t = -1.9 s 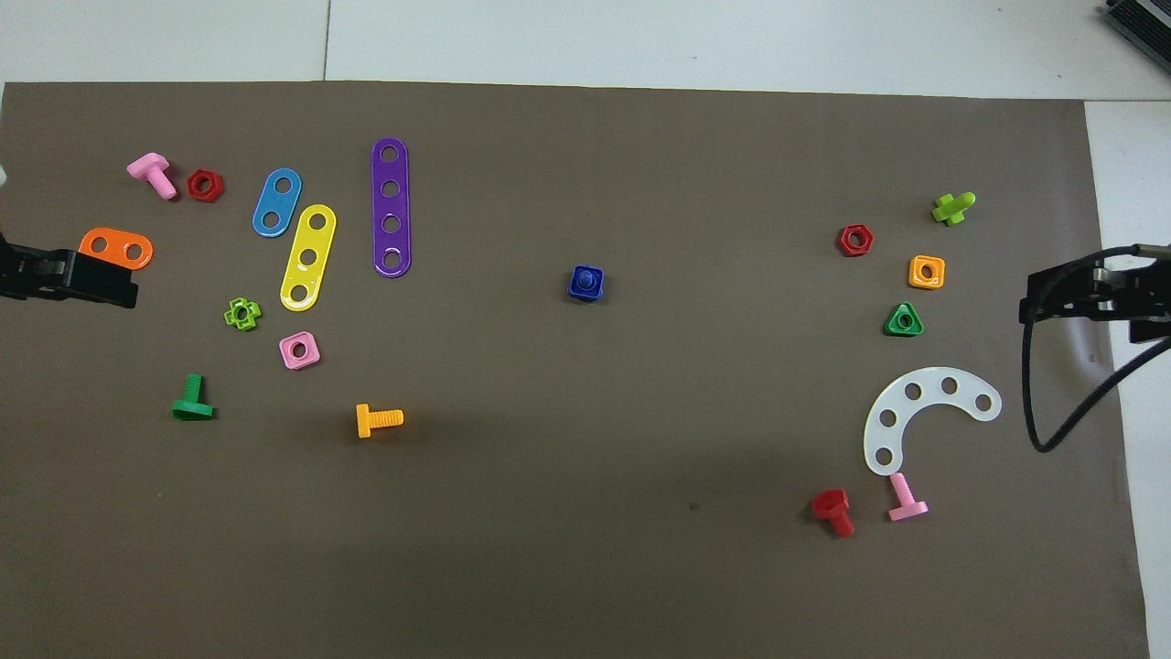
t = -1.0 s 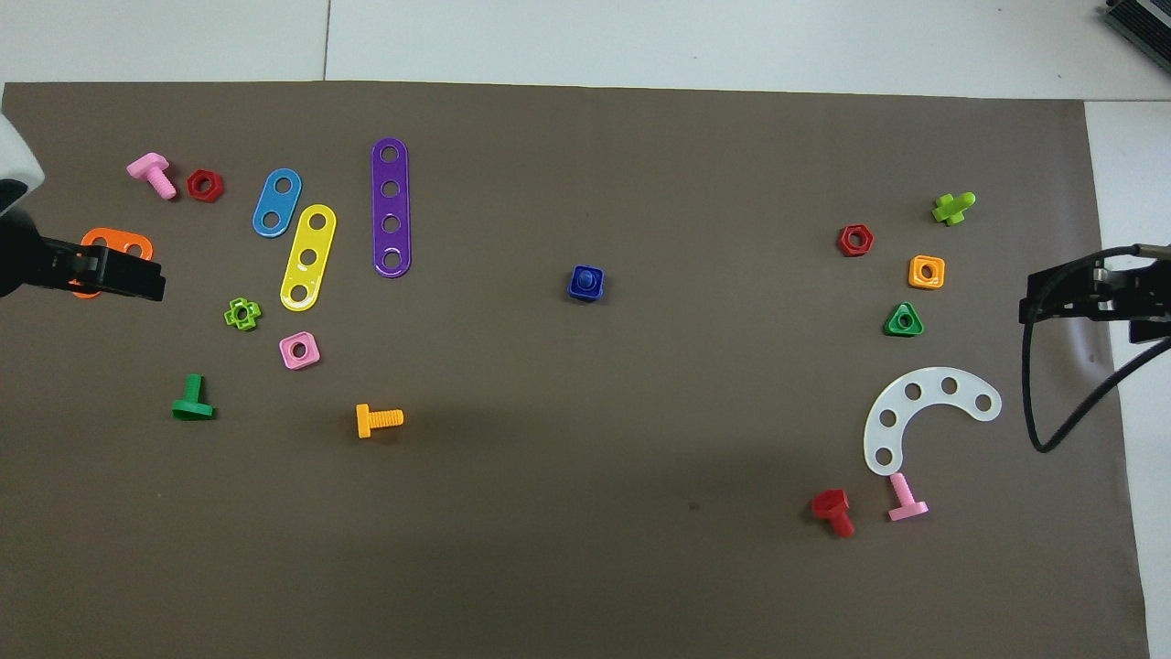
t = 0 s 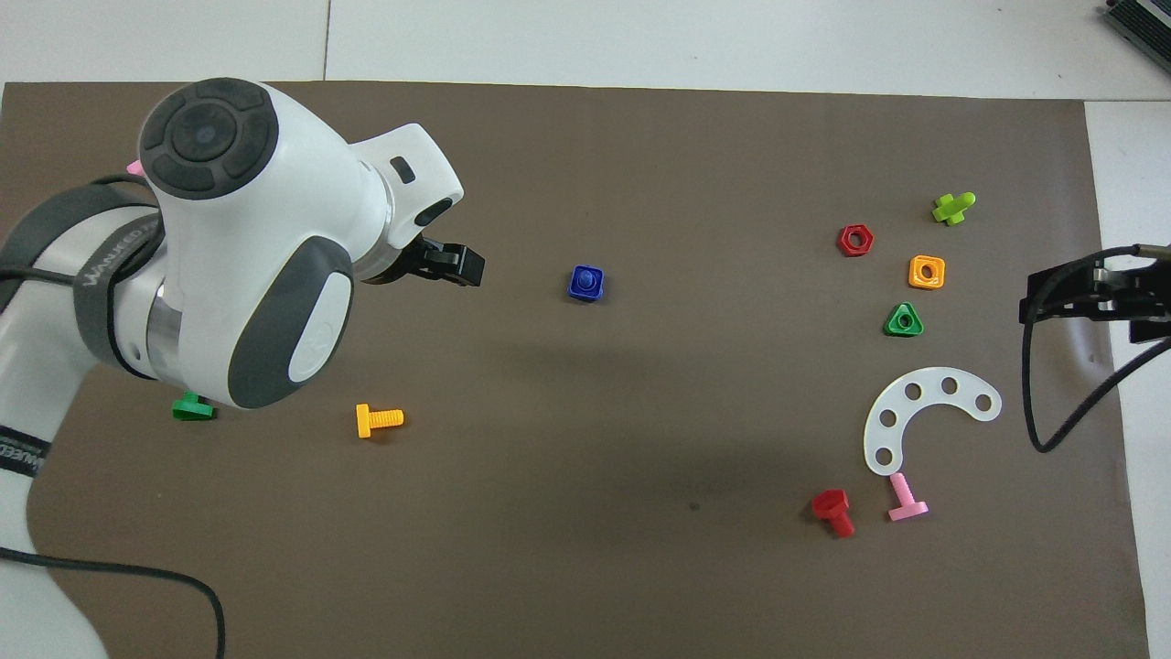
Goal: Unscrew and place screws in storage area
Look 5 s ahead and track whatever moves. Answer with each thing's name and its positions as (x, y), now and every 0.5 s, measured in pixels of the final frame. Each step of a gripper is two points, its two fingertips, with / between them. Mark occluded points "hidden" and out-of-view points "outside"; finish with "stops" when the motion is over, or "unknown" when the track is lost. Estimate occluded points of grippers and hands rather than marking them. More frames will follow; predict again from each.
robot's left gripper: (464, 272)/(384, 256) (555, 267)/(485, 253) (592, 263)/(528, 250) (600, 274)/(542, 260) (606, 281)/(554, 268) (606, 278)/(559, 267) (606, 279)/(562, 268) stops

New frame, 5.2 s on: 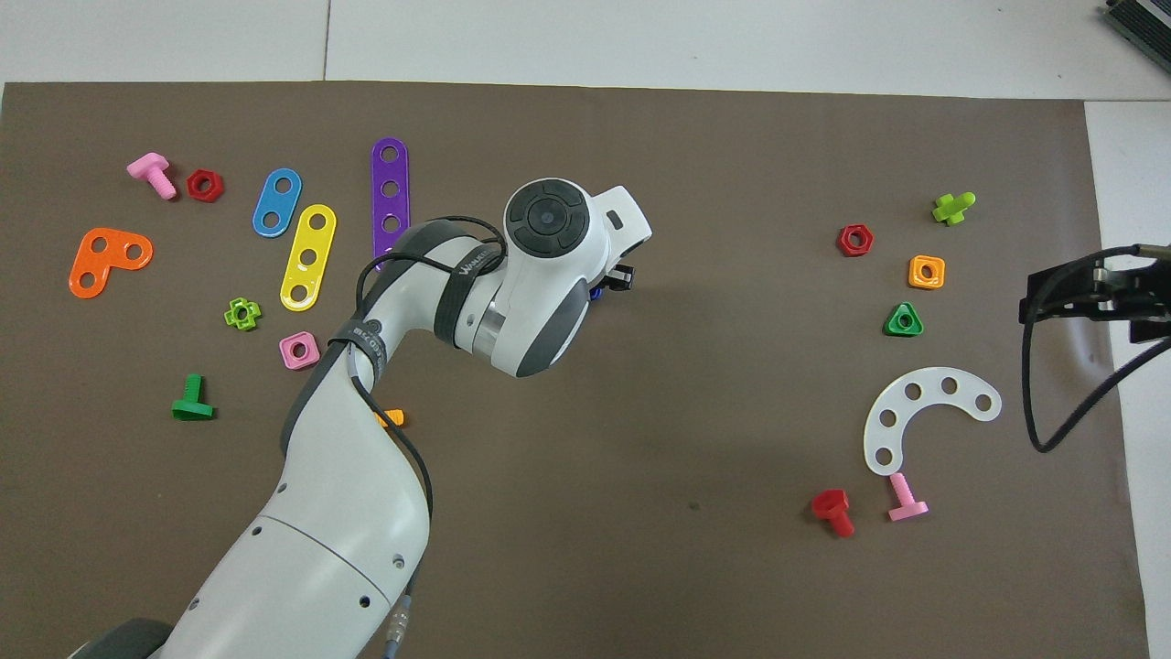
blue square nut: (585, 282) (585, 282) (584, 279) (544, 255) (443, 247) (372, 286) (375, 325) stops
robot's left gripper: (601, 277)/(571, 271) (599, 282)/(569, 276) (596, 284)/(564, 278) (563, 247)/(529, 245) (452, 231)/(418, 229) (383, 287)/(351, 283) (388, 305)/(341, 299) (272, 258)/(201, 261) (156, 269)/(69, 271) (90, 281)/outside (90, 284)/outside
robot's right gripper: (1134, 329)/(1030, 311) (1134, 329)/(1030, 311) (1134, 329)/(1030, 311) (1134, 329)/(1030, 311) (1135, 329)/(1030, 311) (1124, 301)/(1022, 288) (827, 288)/(737, 278) (647, 285)/(576, 279) (606, 283)/(547, 284) (595, 282)/(564, 285) (590, 283)/(568, 285)

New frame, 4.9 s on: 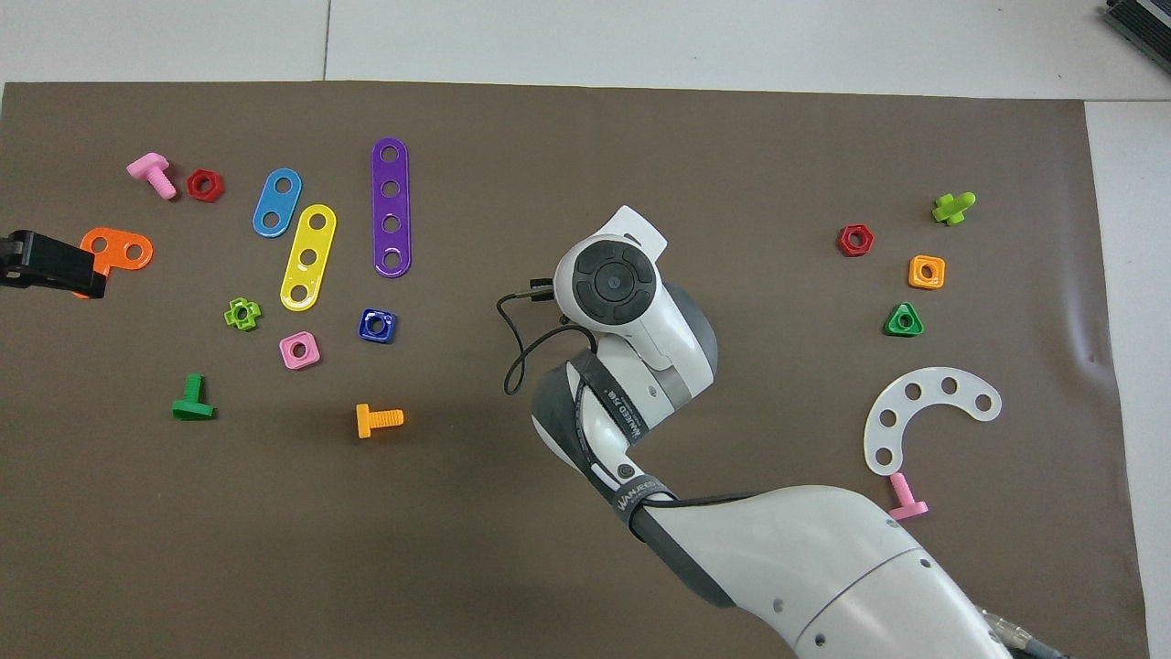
blue triangular-head screw: hidden hidden hidden (863, 218) (879, 278) (863, 301) stops
robot's left gripper: (90, 284)/outside (101, 282)/(0, 284) (107, 281)/(8, 282) (122, 291)/(26, 291) (147, 300)/(48, 301) (136, 299)/(36, 301) (130, 299)/(30, 301) (131, 297)/(31, 300) stops
robot's right gripper: (590, 283)/(568, 285) (585, 283)/(572, 284) (632, 238)/(618, 239) (888, 205)/(872, 205) (886, 271)/(872, 271) (876, 292)/(863, 291) (901, 275)/(857, 272) (1042, 251)/(959, 240) (1147, 314)/(1047, 299) (1154, 331)/(1050, 317) (1135, 328)/(1032, 317)

